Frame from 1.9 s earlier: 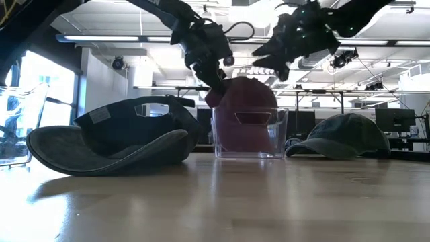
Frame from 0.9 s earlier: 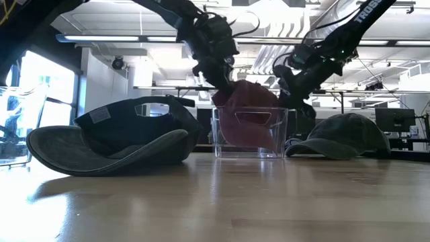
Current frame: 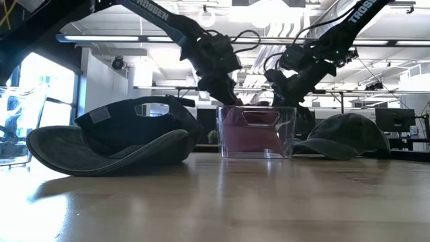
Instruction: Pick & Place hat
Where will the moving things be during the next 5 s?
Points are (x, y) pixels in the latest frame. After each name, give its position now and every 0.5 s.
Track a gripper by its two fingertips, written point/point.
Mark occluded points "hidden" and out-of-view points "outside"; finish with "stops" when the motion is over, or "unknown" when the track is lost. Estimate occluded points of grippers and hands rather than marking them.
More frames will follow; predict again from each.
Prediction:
maroon baseball cap: (253, 127) (252, 128) (252, 130) (252, 136) (253, 138) stops
robot's left gripper: (238, 107)/(237, 107) (226, 96)/(224, 92) (226, 107)/(226, 107) (237, 121)/(237, 121) (225, 115)/(225, 115) (214, 84)/(214, 84) (206, 70)/(206, 70) (201, 67)/(201, 67) (192, 39)/(192, 38) (189, 82)/(227, 65) (169, 129)/(207, 133)
robot's right gripper: (267, 119)/(267, 119) (267, 118)/(267, 119) (267, 118)/(267, 119) (268, 119)/(268, 119) (269, 118)/(272, 121) (251, 99)/(252, 101) (256, 120)/(256, 120) (270, 69)/(270, 69) (293, 71)/(294, 71) (305, 59)/(305, 60) (311, 48)/(311, 48)

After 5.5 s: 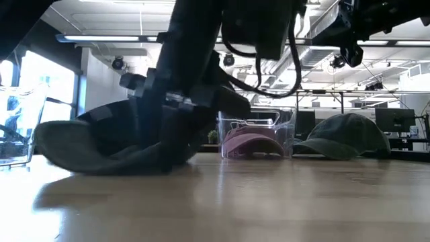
dark gray-green baseball cap: (122, 136) (214, 106) (291, 128) (267, 136) (233, 132) (230, 131) (230, 131) (230, 131) (243, 135) (208, 135) (179, 129)
robot's left gripper: (147, 155)/(163, 166) (180, 90)/(180, 90) (213, 126)/(213, 126) (160, 129)/(153, 129) (149, 68)/(146, 57) (123, 93)/(135, 85) (126, 126)/(147, 115) (128, 141)/(165, 121) (156, 140)/(162, 136) (150, 133)/(151, 132) (155, 123)/(157, 114)
robot's right gripper: (311, 43)/(311, 43) (310, 32)/(310, 32) (311, 28)/(311, 29) (306, 21)/(306, 21) (294, 25)/(294, 25) (294, 24)/(294, 25) (293, 23)/(293, 24) (291, 27)/(291, 27) (290, 27)/(290, 27) (285, 11)/(285, 12) (247, 6)/(247, 6)

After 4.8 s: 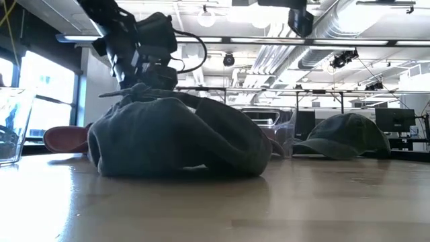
dark gray-green baseball cap: (179, 134) (179, 122) (179, 122) (179, 112) (182, 94) (207, 138) (207, 138) (196, 142) (181, 149) (184, 149) (186, 149)
robot's left gripper: (158, 127)/(158, 126) (146, 100)/(148, 85) (104, 38)/(91, 15) (84, 61)/(72, 37) (104, 35)/(102, 29) (129, 38)/(128, 36) (181, 0)/outside (158, 146)/(160, 144) (123, 92)/(125, 91) (78, 138)/(102, 126) (124, 140)/(140, 134)
robot's right gripper: (258, 4)/(258, 4) (244, 4)/(246, 19) (249, 46)/(237, 68) (235, 81)/(229, 88) (215, 34)/(214, 36) (240, 131)/(241, 134) (238, 75)/(245, 91) (278, 131)/(282, 138) (286, 101)/(289, 110) (278, 103)/(284, 133) (246, 135)/(250, 143)

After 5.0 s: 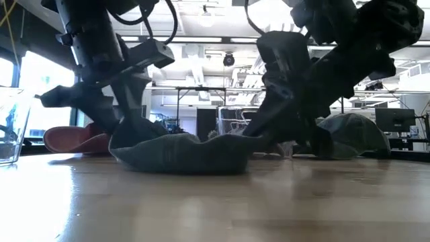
dark gray-green baseball cap: (186, 149) (196, 148) (207, 146) (215, 144) (221, 142) (238, 133) (238, 129) (255, 128) (270, 130) (286, 143) (296, 144)
robot's left gripper: (124, 140)/(140, 134) (180, 81)/(180, 80) (144, 127)/(145, 127) (129, 82)/(145, 69) (230, 113)/(232, 111) (206, 168)/(206, 168) (206, 106)/(206, 106) (259, 148)/(259, 148) (261, 165)/(261, 165) (223, 93)/(223, 93) (167, 101)/(167, 101)
robot's right gripper: (246, 135)/(250, 143) (241, 88)/(242, 90) (264, 122)/(264, 123) (263, 121)/(264, 122) (289, 132)/(290, 134) (292, 95)/(293, 95) (294, 98)/(294, 98) (297, 90)/(297, 91) (310, 90)/(311, 91) (332, 115)/(337, 122) (295, 89)/(297, 95)

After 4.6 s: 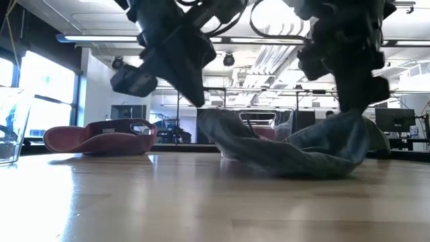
dark gray-green baseball cap: (289, 146) (298, 143) (300, 145) (299, 146) (299, 146) (307, 144) (313, 140) (312, 136) (310, 131) (316, 142) (319, 139)
robot's left gripper: (202, 102)/(202, 102) (166, 99)/(166, 99) (155, 81)/(155, 81) (183, 115)/(186, 108) (205, 134)/(219, 114) (233, 146)/(242, 133) (243, 135)/(243, 134) (244, 127)/(244, 126) (241, 129)/(241, 129) (239, 131)/(239, 131) (240, 126)/(240, 126)
robot's right gripper: (344, 110)/(350, 120) (294, 121)/(294, 121) (285, 113)/(286, 114) (305, 94)/(305, 95) (296, 90)/(297, 90) (300, 89)/(300, 90) (300, 97)/(300, 98) (276, 108)/(276, 108) (267, 61)/(267, 61) (267, 54)/(267, 54) (261, 114)/(261, 114)

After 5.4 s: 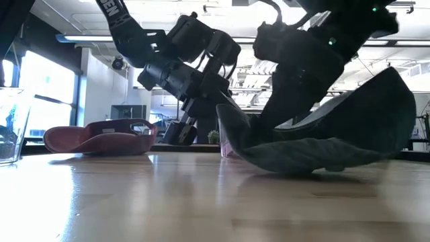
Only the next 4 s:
dark gray-green baseball cap: (322, 130) (327, 133) (327, 134) (327, 134) (325, 138) (314, 144) (293, 143) (286, 143) (286, 143)
robot's left gripper: (244, 117)/(244, 116) (240, 119)/(240, 119) (241, 119)/(241, 119) (240, 119)/(240, 119) (239, 123)/(239, 123) (228, 127)/(228, 127) (217, 124)/(225, 108) (202, 77)/(209, 57) (164, 3)/outside
robot's right gripper: (255, 131)/(255, 131) (268, 88)/(268, 88) (289, 139)/(289, 139) (294, 116)/(294, 116) (292, 131)/(292, 131) (297, 118)/(297, 118) (297, 41)/(297, 41) (309, 32)/(309, 32) (322, 33)/(322, 33)

